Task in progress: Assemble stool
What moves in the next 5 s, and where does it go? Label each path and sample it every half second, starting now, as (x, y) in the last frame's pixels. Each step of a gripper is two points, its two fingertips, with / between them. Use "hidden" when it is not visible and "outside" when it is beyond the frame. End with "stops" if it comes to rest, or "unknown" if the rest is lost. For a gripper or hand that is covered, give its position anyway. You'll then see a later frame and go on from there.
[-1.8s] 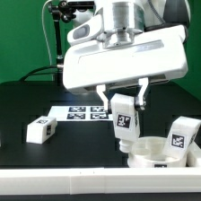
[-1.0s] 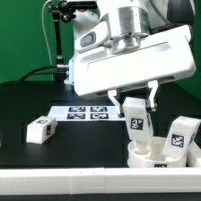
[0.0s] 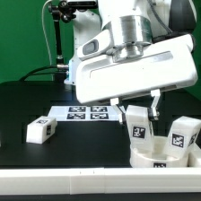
gripper: (129, 124)/(148, 120) (126, 125)/(151, 121) (120, 122)/(159, 116) (115, 109)/(156, 101) (113, 111)/(153, 103) (119, 113)/(159, 104) (116, 118)/(155, 108) (120, 121)/(156, 108) (127, 122)/(152, 110) (132, 123)/(145, 112) (140, 123)/(149, 115)

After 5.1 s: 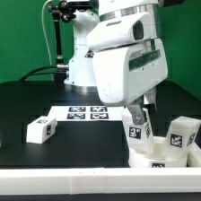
white stool leg with tags: (138, 131) (139, 131) (141, 129) (144, 127) (143, 126) (142, 126) (146, 125) (155, 125) (164, 126) (161, 125) (161, 125)
white stool leg with tags: (181, 139) (181, 139) (182, 140) (180, 143) (176, 146) (169, 147) (159, 147) (149, 145) (145, 143) stops
round white stool seat: (158, 155) (158, 155) (159, 155) (160, 154) (161, 154) (162, 155) (162, 157) stops
gripper: (142, 122)/(149, 116) (141, 122)/(150, 115) (138, 122)/(153, 115) (139, 121)/(160, 116) (132, 120)/(154, 116) (128, 119)/(149, 117) (132, 116)/(147, 116) (143, 113)/(152, 115) (153, 111)/(158, 115) (152, 107)/(165, 114) (151, 108)/(174, 110)

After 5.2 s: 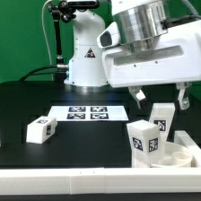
white stool leg with tags: (161, 125) (161, 125) (161, 125) (161, 125) (161, 125) (161, 125) (161, 126) (161, 126) (161, 126) (163, 126) (166, 126)
white stool leg with tags: (145, 143) (145, 143) (145, 143) (145, 143) (145, 143) (145, 143) (145, 143) (144, 143) (144, 143) (143, 142) (139, 138)
gripper: (148, 109)/(177, 109) (146, 110)/(183, 105) (145, 112)/(184, 104) (148, 113)/(181, 103) (152, 115)/(174, 105) (156, 120)/(165, 110) (155, 122)/(157, 112) (155, 119)/(157, 114) (152, 119)/(159, 114) (149, 119)/(164, 115) (157, 118)/(176, 116)

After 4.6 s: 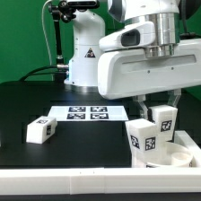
white stool leg with tags: (163, 126) (167, 126) (170, 125) (173, 125) (177, 124) (172, 124) (166, 126) (162, 127) stops
white stool leg with tags: (142, 142) (138, 137) (138, 133) (141, 130) (143, 127) (140, 127) (137, 127) stops
round white stool seat: (162, 158) (161, 157) (160, 156) (158, 156) (156, 155) (152, 155) (149, 155) stops
gripper: (150, 119)/(166, 116) (157, 118)/(177, 116) (159, 117)/(179, 116) (171, 115)/(187, 115) (181, 115)/(192, 117) (177, 115)/(183, 118) (172, 118)/(176, 118) (176, 114)/(186, 115) (179, 109)/(195, 109) (182, 108)/outside (187, 99)/outside

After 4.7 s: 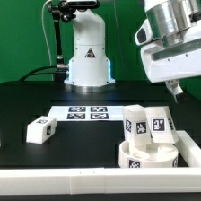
white stool leg with tags: (161, 127) (161, 127) (161, 127) (161, 127) (161, 127) (161, 127) (161, 127) (161, 127) (161, 127) (161, 127) (167, 127)
round white stool seat: (149, 155) (149, 155) (149, 155) (149, 155) (149, 155) (149, 155) (149, 155) (149, 155) (149, 155) (149, 155) (153, 155)
gripper: (184, 103)/outside (184, 100)/outside (184, 98)/outside (181, 102)/outside (175, 104)/(197, 96) (167, 107)/(178, 101) (163, 109)/(174, 103) (160, 120)/(172, 112) (163, 118)/(169, 113) (163, 118)/(169, 114) (164, 118)/(176, 114)

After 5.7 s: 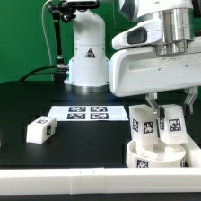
white stool leg with tags: (173, 126) (174, 126) (178, 127) (181, 127) (183, 129) (184, 131) (184, 132) stops
white stool leg with tags: (144, 127) (145, 127) (148, 127) stops
gripper: (164, 117)/(183, 115) (163, 117)/(184, 115) (168, 117)/(185, 116) (171, 116)/(184, 117) (173, 116)/(181, 118) (177, 115)/(177, 118) (179, 113)/(184, 119) (175, 113)/(194, 116) (181, 111)/outside (181, 110)/outside (178, 113)/outside

